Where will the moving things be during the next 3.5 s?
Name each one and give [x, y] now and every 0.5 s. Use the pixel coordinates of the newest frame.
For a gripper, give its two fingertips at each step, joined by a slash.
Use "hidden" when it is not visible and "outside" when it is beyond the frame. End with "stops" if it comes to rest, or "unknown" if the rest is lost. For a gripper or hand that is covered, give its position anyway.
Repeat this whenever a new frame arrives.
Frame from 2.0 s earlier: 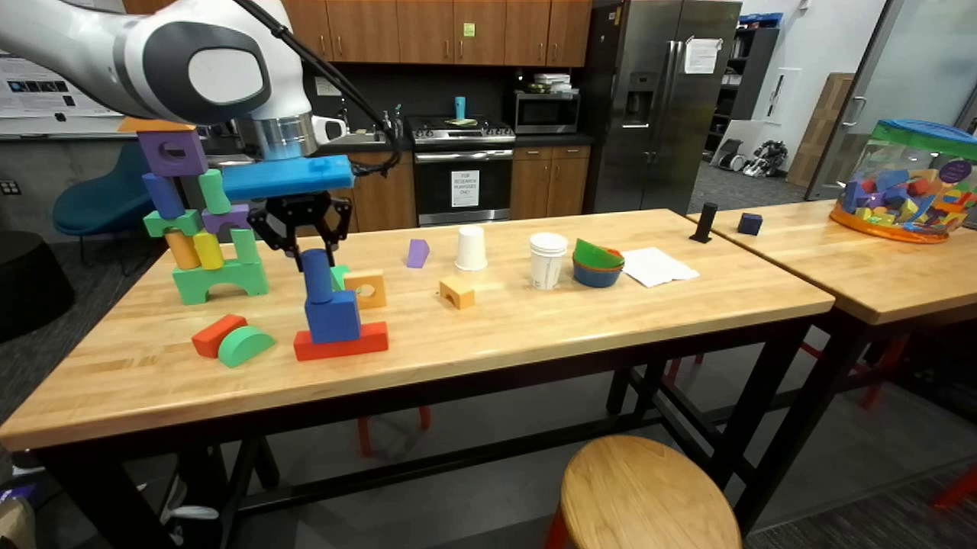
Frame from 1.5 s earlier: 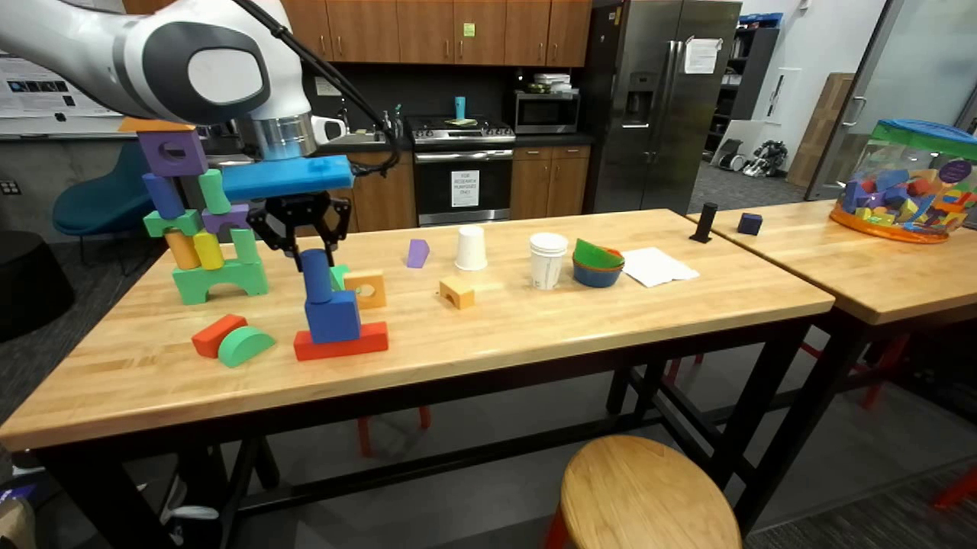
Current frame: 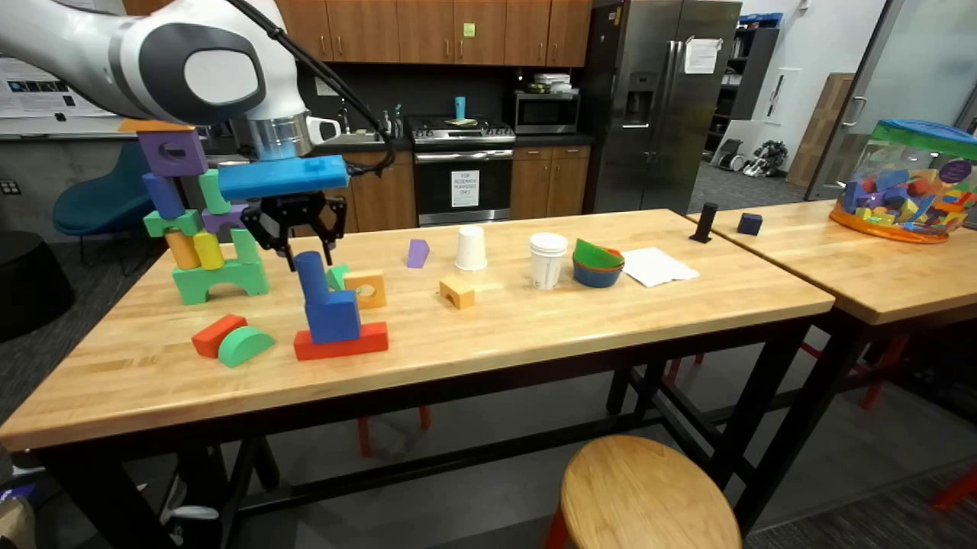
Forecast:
gripper: [330, 266]/[297, 272] [334, 264]/[292, 271] [340, 259]/[281, 269] [327, 232]/[264, 240] [308, 173]/[237, 179] [293, 173]/[215, 176] [288, 168]/[209, 172] [272, 172]/[192, 176]

